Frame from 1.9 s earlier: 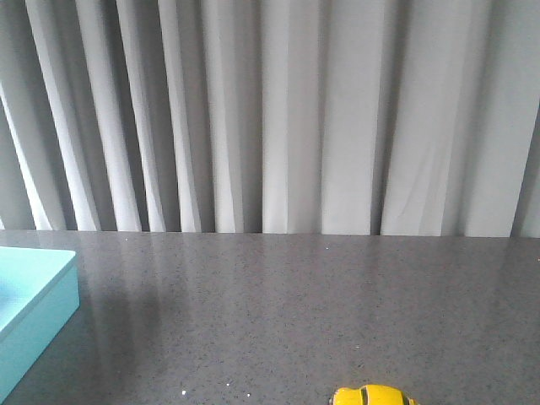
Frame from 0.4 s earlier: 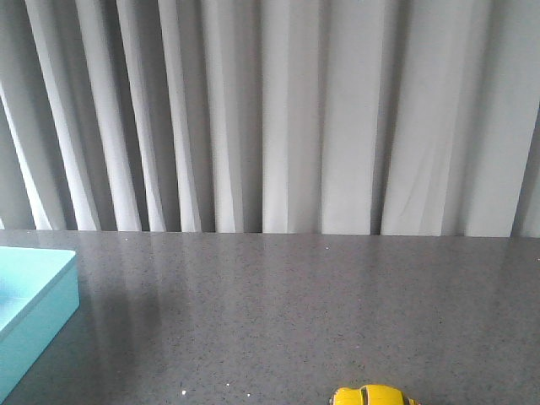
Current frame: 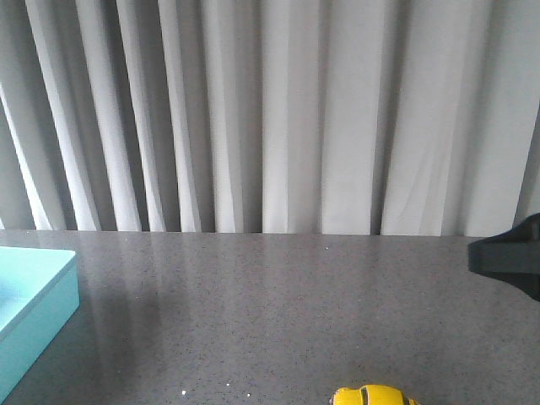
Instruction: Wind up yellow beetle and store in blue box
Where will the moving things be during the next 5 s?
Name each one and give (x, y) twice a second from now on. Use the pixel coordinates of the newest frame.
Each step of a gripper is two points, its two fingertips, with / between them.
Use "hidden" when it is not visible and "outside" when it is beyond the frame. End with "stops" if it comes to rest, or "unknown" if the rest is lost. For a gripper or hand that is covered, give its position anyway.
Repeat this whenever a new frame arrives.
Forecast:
yellow toy beetle car: (374, 400) (374, 400) (374, 400) (387, 401) (413, 401) (488, 403) hidden hidden (298, 400) (210, 401) (121, 402)
robot's right gripper: (494, 267)/outside (394, 357)/(450, 359) (386, 389)/(438, 392) (392, 396)/(432, 397) outside/(461, 401) outside/(523, 399) outside outside outside outside outside

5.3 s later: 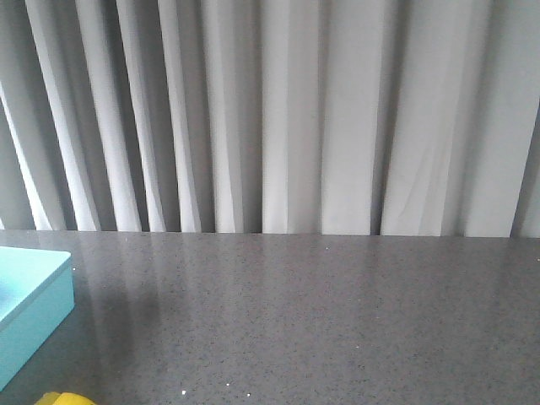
robot's left gripper: outside outside outside outside outside outside (44, 277)/(56, 299) (55, 303)/(64, 325) (45, 307)/(63, 341) (51, 342)/(67, 375) (64, 377)/outside

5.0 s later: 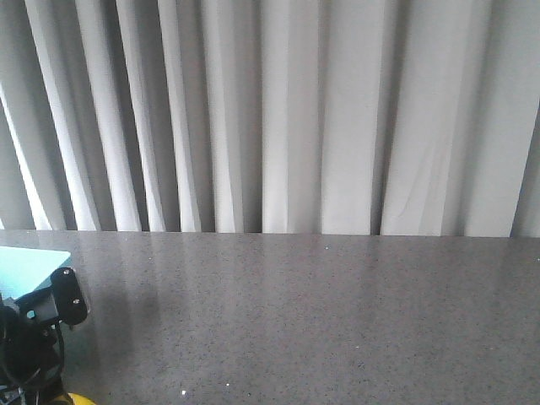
yellow toy beetle car: (67, 402) (67, 402) (71, 402) (84, 401) (101, 370) (80, 271) hidden hidden hidden hidden hidden
robot's left gripper: (64, 377)/outside (68, 389)/outside (81, 403)/outside (83, 403)/outside (105, 385)/(114, 403) (75, 276)/(90, 295) outside outside outside/(3, 319) outside outside

